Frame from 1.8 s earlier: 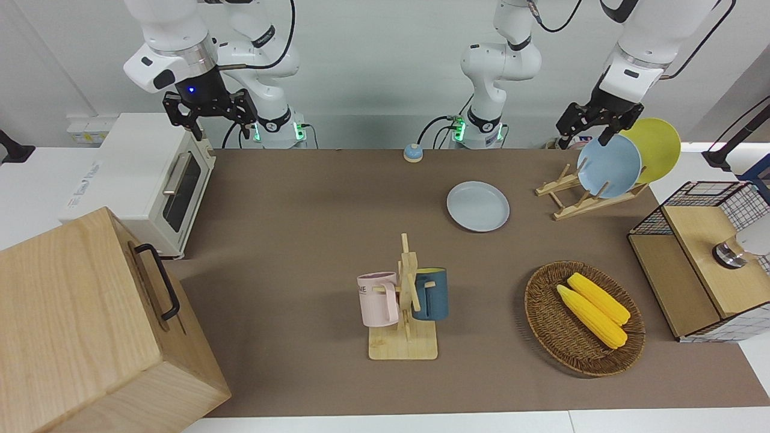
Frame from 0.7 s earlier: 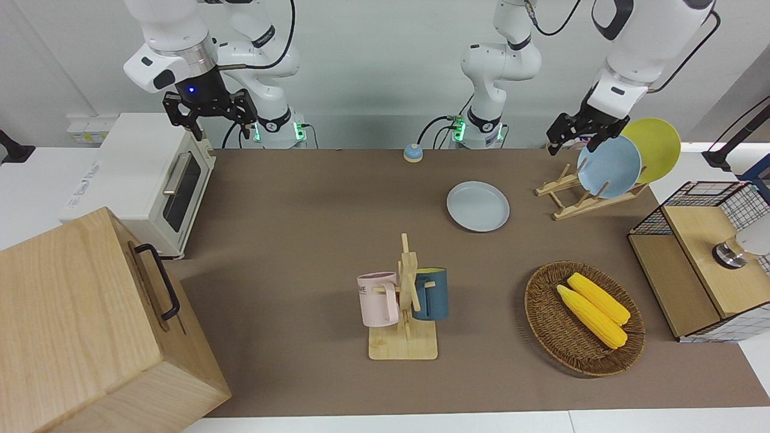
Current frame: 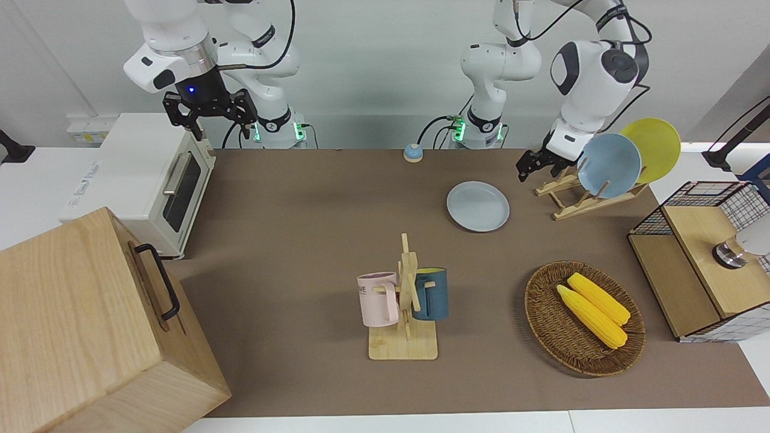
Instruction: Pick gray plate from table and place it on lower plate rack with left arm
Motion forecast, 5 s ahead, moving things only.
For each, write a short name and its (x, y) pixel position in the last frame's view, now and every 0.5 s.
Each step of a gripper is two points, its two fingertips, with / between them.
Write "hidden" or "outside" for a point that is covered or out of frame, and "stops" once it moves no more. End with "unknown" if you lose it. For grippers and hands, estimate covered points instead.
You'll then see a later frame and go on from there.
gray plate: (478, 206) (478, 206) (478, 206) (478, 207) (478, 208) (478, 209) (478, 209) (478, 208) (480, 206) (495, 185) (523, 163)
robot's left gripper: (521, 180)/(550, 176) (504, 196)/(531, 191) (497, 202)/(523, 197) (496, 208)/(516, 204) (504, 207)/(506, 207) (504, 207)/(505, 207) (504, 206)/(505, 206) (505, 202)/(506, 201) (515, 191)/(516, 191) (528, 172)/(530, 172) (559, 144)/(560, 144)

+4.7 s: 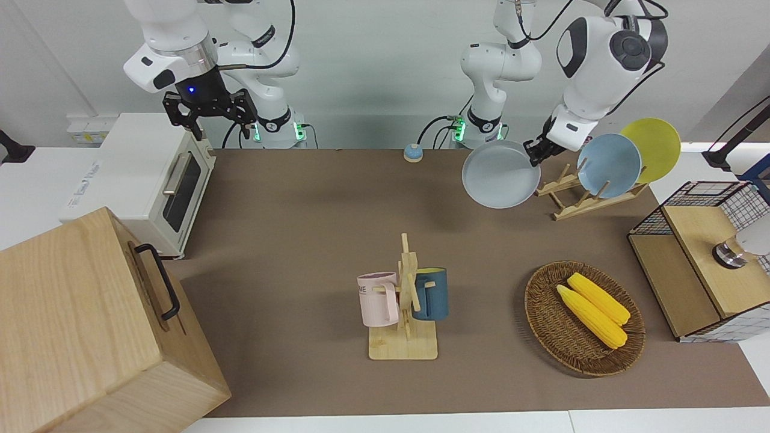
gray plate: (500, 174) (543, 153) (576, 145) (588, 150) (597, 156) (599, 169) (593, 176) (582, 180) (574, 181) stops
robot's left gripper: (543, 156)/(544, 156) (583, 131)/(584, 130) (610, 121)/(612, 120) (621, 120)/(623, 119) (627, 129)/(628, 128) (626, 144)/(627, 143) (618, 150)/(619, 149) (603, 155)/(604, 154) (596, 159)/(597, 157) (585, 168)/(605, 150) (577, 166)/(612, 149)

